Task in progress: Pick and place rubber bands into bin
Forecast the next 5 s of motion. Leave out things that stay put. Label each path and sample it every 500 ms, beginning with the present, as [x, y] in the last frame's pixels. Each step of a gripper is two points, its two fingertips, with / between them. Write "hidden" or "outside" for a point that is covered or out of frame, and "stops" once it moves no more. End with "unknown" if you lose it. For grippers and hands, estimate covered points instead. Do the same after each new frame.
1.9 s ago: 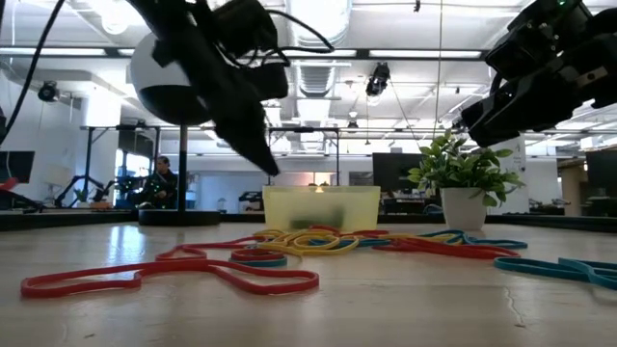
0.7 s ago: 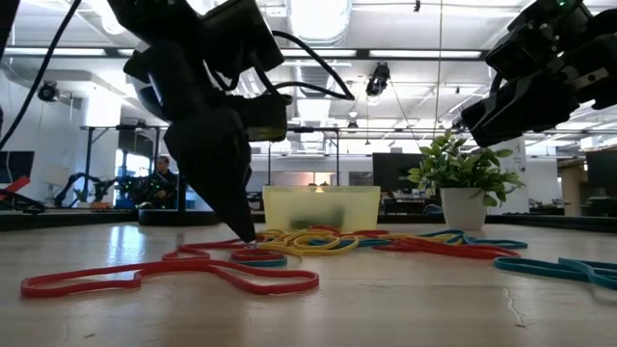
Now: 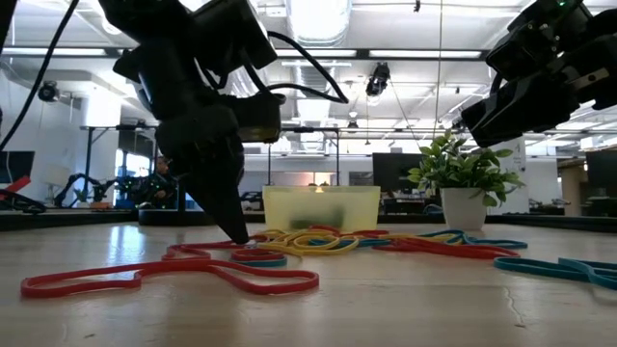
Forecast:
red rubber band: [214, 248] [218, 239] [253, 200] [280, 177] [307, 155] [305, 176] [308, 181] hidden hidden hidden hidden
robot's left gripper: [240, 246]/[240, 246] [255, 219]/[255, 219] [274, 153]/[274, 153] [315, 113]/[315, 113] [305, 120]/[305, 120] [308, 148]/[308, 148] [314, 156]/[315, 156] [312, 157]/[315, 157] [283, 182]/[280, 182] [273, 222]/[270, 224] [273, 237]/[270, 238]

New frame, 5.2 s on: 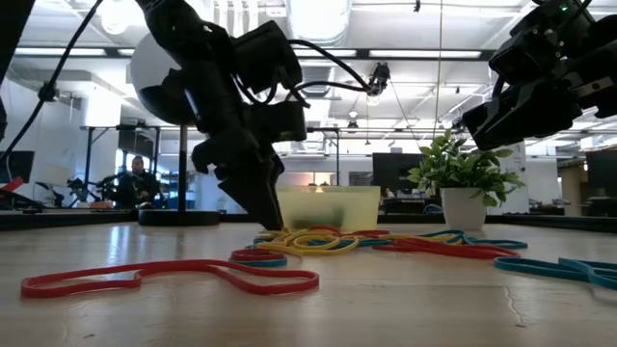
yellow rubber band: [281, 236] [283, 235] [297, 192] [311, 147] [315, 136] [311, 148] [309, 166] [310, 194] hidden hidden hidden
robot's left gripper: [278, 232]/[277, 232] [280, 230]/[280, 230] [296, 156]/[296, 156] [323, 71]/[323, 71] [322, 80]/[322, 80] [308, 104]/[308, 104] [300, 115]/[301, 115] [295, 125]/[298, 126] [283, 143]/[281, 141] [233, 152]/[225, 144] [230, 237]/[215, 231]

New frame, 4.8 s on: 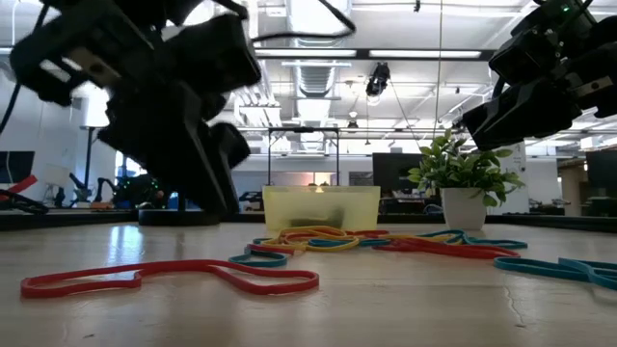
red rubber band: [170, 278] [170, 278] [170, 278] [167, 277] [195, 248] [254, 197] [334, 104] [323, 140] [319, 167] hidden hidden
robot's left gripper: [232, 212]/[219, 206] [221, 246]/[204, 239] [220, 265]/[203, 260] [200, 272]/[194, 271] [237, 241]/[237, 241] [307, 112]/[307, 112] [331, 64]/[331, 64] [320, 103]/[320, 103] [317, 140]/[317, 140] [319, 147]/[320, 148] [318, 151]/[321, 153]
robot's right gripper: [484, 138]/[475, 141] [484, 139]/[475, 142] [484, 138]/[475, 142] [484, 139]/[475, 142] [484, 139]/[475, 142] [485, 140]/[476, 143] [484, 140]/[476, 143] [485, 141]/[476, 144] [486, 142]/[477, 145] [486, 143]/[477, 146] [492, 152]/[482, 155]

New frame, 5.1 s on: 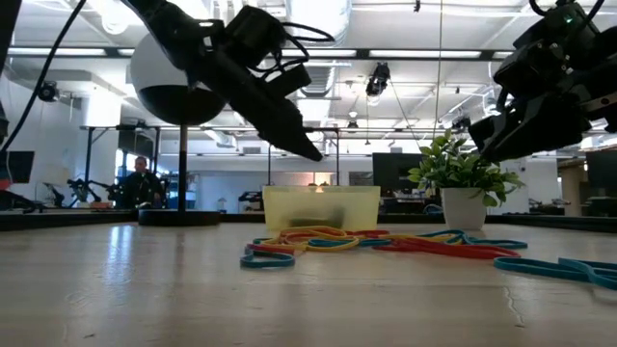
robot's left gripper: [316, 156]/[319, 159] [307, 156]/[307, 156] [283, 129]/[283, 127] [264, 124]/[263, 121] [265, 120]/[264, 117] [265, 120]/[264, 117] [265, 121]/[264, 118] [264, 121]/[264, 118] stops
robot's right gripper: [493, 155]/[484, 158] [471, 165]/[461, 167] [414, 220]/[406, 221] [405, 217]/[399, 217] [410, 239]/[405, 239] [409, 242]/[403, 241] [413, 238]/[408, 237] [413, 234]/[408, 234] [408, 231]/[403, 231] [406, 245]/[402, 245] [407, 241]/[407, 241]

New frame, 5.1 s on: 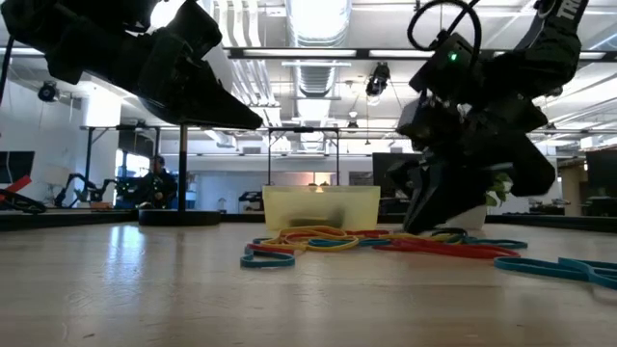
teal rubber band: [436, 234] [428, 187] [344, 134] [325, 164] [315, 190] hidden hidden hidden hidden hidden hidden
robot's left gripper: [262, 126]/[261, 123] [262, 125]/[261, 123] [264, 121]/[263, 117] [263, 122]/[263, 119] [263, 123]/[262, 120] [263, 123]/[262, 120] [254, 142]/[248, 138] [273, 169]/[268, 169] [278, 156]/[274, 154] [281, 151]/[277, 149] [280, 152]/[276, 150]
robot's right gripper: [408, 232]/[408, 232] [387, 140]/[387, 140] [341, 81]/[341, 81] [311, 138]/[311, 138] [310, 175]/[310, 175] [326, 185]/[326, 184] [367, 157]/[358, 164] [447, 176]/[435, 182] [447, 182]/[431, 186] [435, 223]/[420, 226] [422, 239]/[412, 240]

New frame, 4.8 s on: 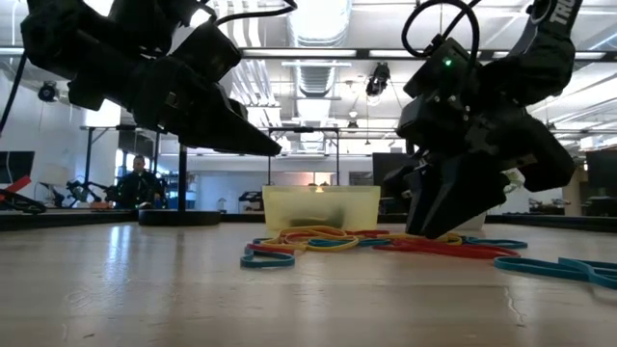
yellow rubber band: [420, 239] [420, 238] [420, 237] [415, 201] [390, 143] [357, 118] [323, 168] [317, 184] hidden hidden hidden
robot's right gripper: [423, 237]/[412, 238] [422, 248]/[412, 248] [419, 251]/[418, 251] [417, 203]/[417, 203] [383, 110]/[383, 110] [352, 91]/[352, 91] [319, 136]/[319, 136] [314, 175]/[314, 175] [314, 175]/[315, 175] [342, 156]/[339, 158] [416, 169]/[406, 174]

